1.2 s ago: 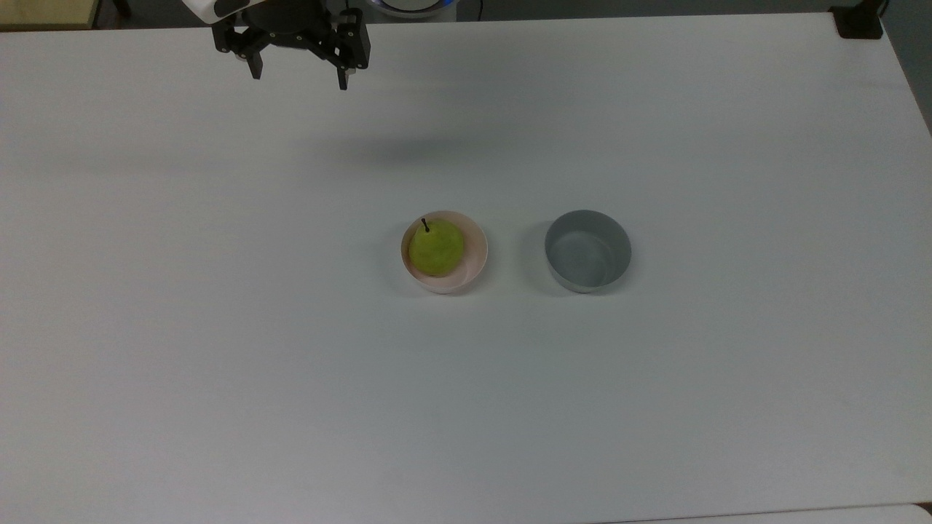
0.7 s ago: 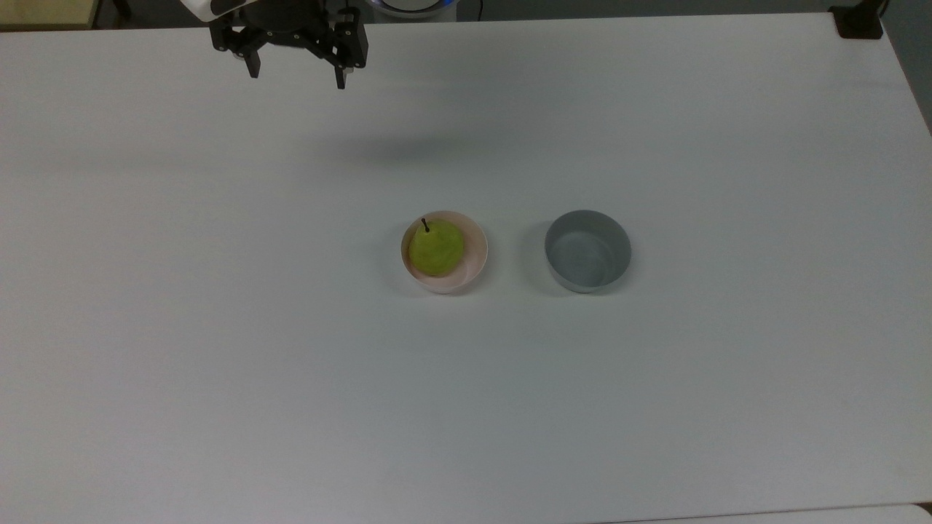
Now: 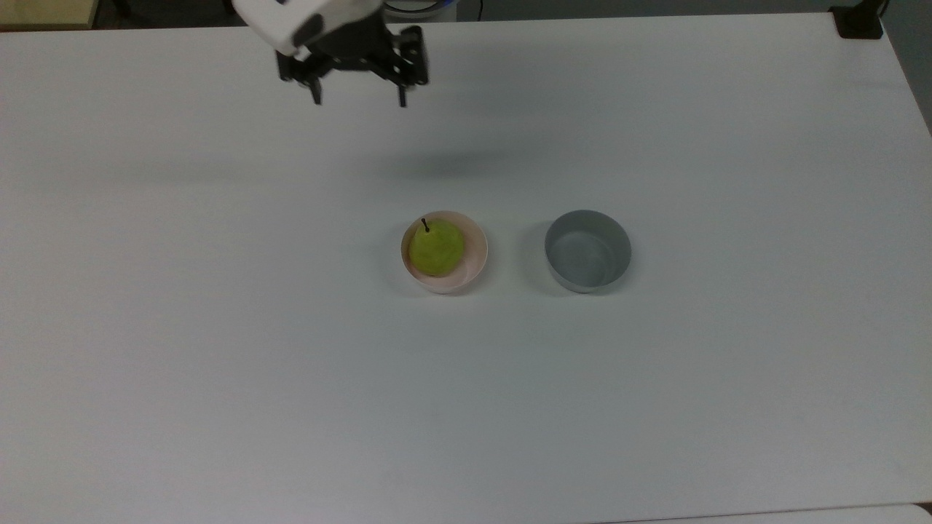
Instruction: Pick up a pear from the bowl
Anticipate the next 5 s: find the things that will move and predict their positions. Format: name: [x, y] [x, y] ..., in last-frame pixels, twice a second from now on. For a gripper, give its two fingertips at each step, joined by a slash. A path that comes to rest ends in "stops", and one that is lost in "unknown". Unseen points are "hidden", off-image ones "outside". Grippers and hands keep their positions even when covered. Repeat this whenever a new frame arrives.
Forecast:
green pear: [437, 247] [437, 247] [437, 247] [437, 247] [439, 247] [432, 231] [383, 187] [326, 152] [312, 160] [324, 194] [322, 201]
gripper: [322, 99]/[398, 101] [361, 150]/[435, 148] [393, 200]/[460, 196] [408, 239]/[471, 234] [418, 249]/[466, 245] [414, 243]/[465, 240] [364, 185]/[420, 185] [267, 134]/[323, 134] [293, 166]/[344, 164] [302, 198]/[350, 197] [292, 199]/[354, 198]

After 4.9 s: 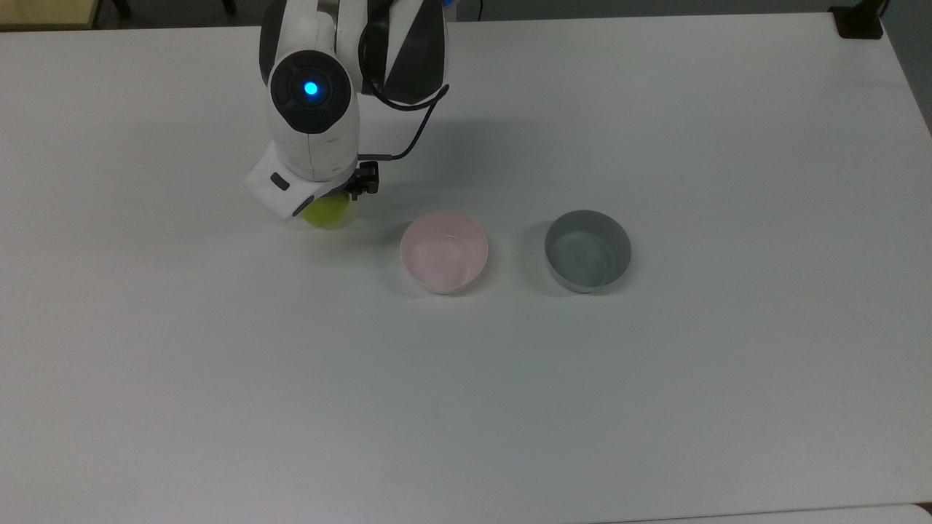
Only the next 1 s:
gripper: [298, 199]/[351, 198] [284, 195]/[348, 195] [255, 130]/[329, 134]

